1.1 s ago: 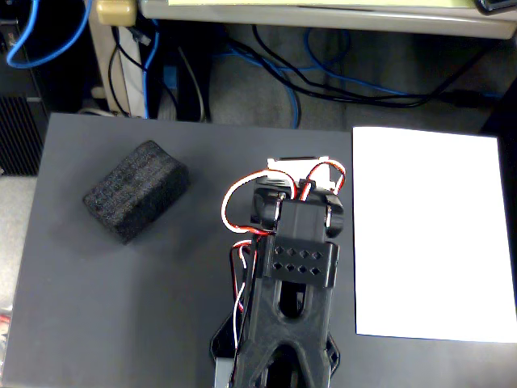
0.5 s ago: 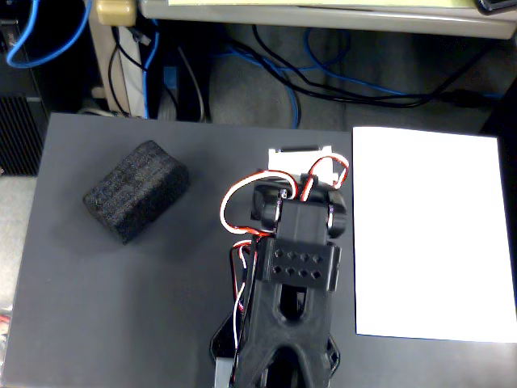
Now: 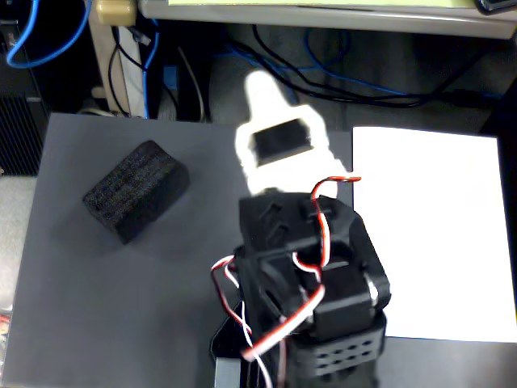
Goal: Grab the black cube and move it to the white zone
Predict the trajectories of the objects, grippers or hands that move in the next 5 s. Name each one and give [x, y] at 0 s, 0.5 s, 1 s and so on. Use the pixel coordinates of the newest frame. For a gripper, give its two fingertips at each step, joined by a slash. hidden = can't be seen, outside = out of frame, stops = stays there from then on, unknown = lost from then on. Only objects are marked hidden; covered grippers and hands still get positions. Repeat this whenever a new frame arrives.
black foam block: [136, 191] [136, 191] [136, 191] [136, 191] [136, 191] [139, 193] [145, 192] [119, 150] hidden [495, 108] [482, 145]
white robot gripper: [258, 74]/[263, 94] [106, 124]/[141, 148] [58, 120]/[159, 176] [68, 106]/[164, 162] [80, 131]/[168, 176] [94, 176]/[169, 210] [120, 170]/[164, 208] [130, 126]/[168, 167] [308, 87]/[305, 136] [445, 59]/[436, 120] [460, 103]/[453, 161]

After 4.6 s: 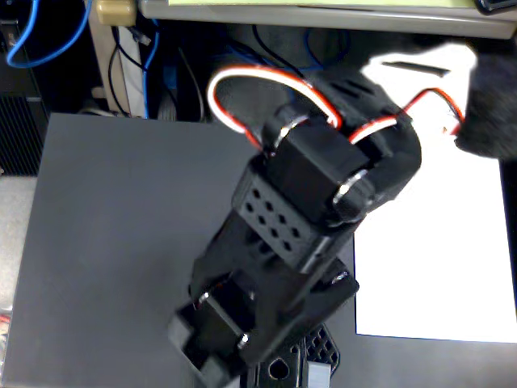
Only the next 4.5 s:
black foam block: [495, 108] [479, 154] [462, 201] [442, 214] stops
white robot gripper: [470, 53]/[462, 118] [458, 115]/[451, 172] [446, 177]/[439, 226] [459, 162]/[443, 233] [459, 160]/[441, 232] [452, 121]/[417, 192] [354, 63]/[341, 107] [302, 38]/[302, 66] [302, 101]/[300, 122] [284, 171]/[284, 185]

